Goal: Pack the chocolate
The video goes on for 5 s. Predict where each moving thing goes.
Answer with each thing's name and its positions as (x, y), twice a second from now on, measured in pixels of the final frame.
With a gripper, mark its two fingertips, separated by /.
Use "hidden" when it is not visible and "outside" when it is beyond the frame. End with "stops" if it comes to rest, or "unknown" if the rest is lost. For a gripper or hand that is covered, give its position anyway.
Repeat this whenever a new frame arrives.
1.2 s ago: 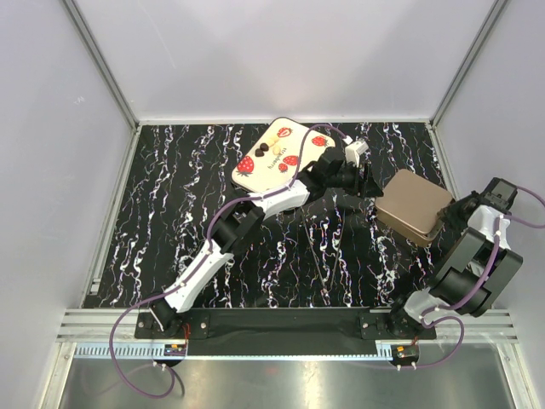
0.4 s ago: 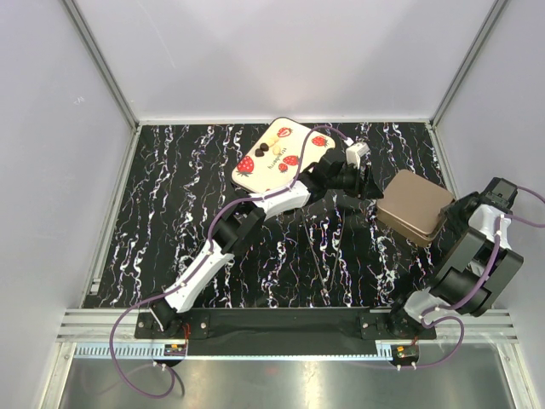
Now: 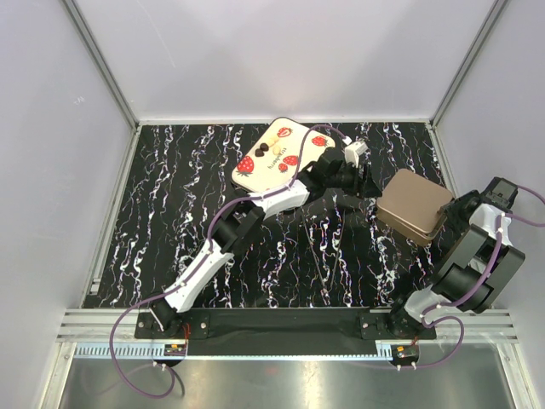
brown square tin lid: (415, 201) (413, 197) (399, 188) (386, 183) (385, 183) (387, 185) (387, 185) (386, 185) (394, 191) (409, 202) (416, 206)
brown square tin box: (412, 210) (411, 206) (397, 197) (384, 192) (384, 192) (384, 192) (384, 192) (384, 192) (392, 197) (407, 208) (414, 213)
robot's left gripper: (369, 189)/(381, 193) (358, 185)/(371, 188) (353, 179)/(366, 182) (353, 177)/(366, 180) (358, 175)/(370, 178) (357, 175)/(370, 179) (355, 177)/(367, 181) (343, 159)/(357, 165) (309, 164)/(325, 171) (301, 174)/(318, 181) (279, 171)/(300, 179)
robot's right gripper: (441, 211)/(447, 222) (438, 206)/(443, 216) (422, 199)/(428, 207) (409, 193)/(414, 198) (411, 194)/(414, 196) (415, 198)/(418, 201) (415, 198)/(420, 204) (398, 180)/(405, 186) (356, 161)/(361, 165) (366, 190)/(373, 194) (382, 194)/(390, 198)

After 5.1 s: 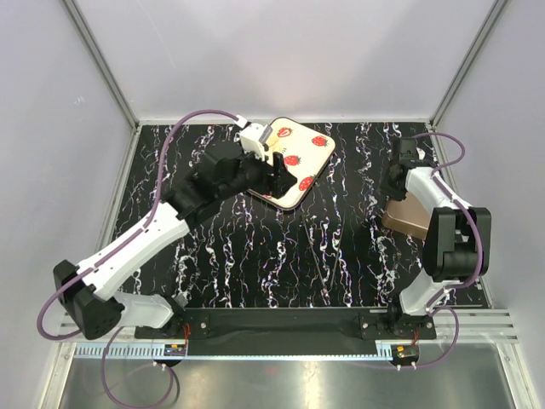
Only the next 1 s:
robot's left gripper: (276, 171)/(297, 179) (246, 162)/(276, 174) (214, 168)/(244, 180)
robot's right gripper: (383, 194)/(391, 198) (372, 162)/(399, 174) (379, 179)/(406, 191)

